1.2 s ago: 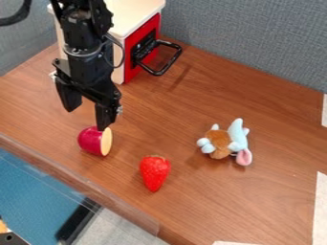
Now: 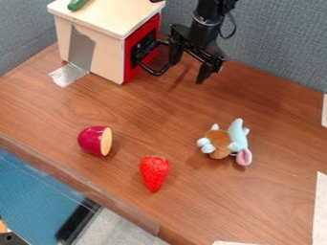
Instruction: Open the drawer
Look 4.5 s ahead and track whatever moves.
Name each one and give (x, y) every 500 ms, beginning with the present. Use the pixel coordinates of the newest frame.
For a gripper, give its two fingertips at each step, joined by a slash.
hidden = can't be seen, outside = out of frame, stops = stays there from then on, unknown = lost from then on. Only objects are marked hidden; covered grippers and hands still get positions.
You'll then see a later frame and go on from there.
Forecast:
wooden drawer with red front: (121, 39) (121, 39) (121, 39) (121, 39) (121, 39) (121, 39) (126, 42) (139, 48) (155, 56) (175, 66)
black robot gripper: (173, 64)/(199, 83) (173, 62)/(198, 80) (172, 59)/(196, 76) (167, 53)/(191, 71) (158, 57)/(181, 77) (155, 69)/(170, 83) (163, 76)/(171, 83) (179, 81)/(186, 87) (198, 90)/(205, 96) (222, 101)/(230, 108)

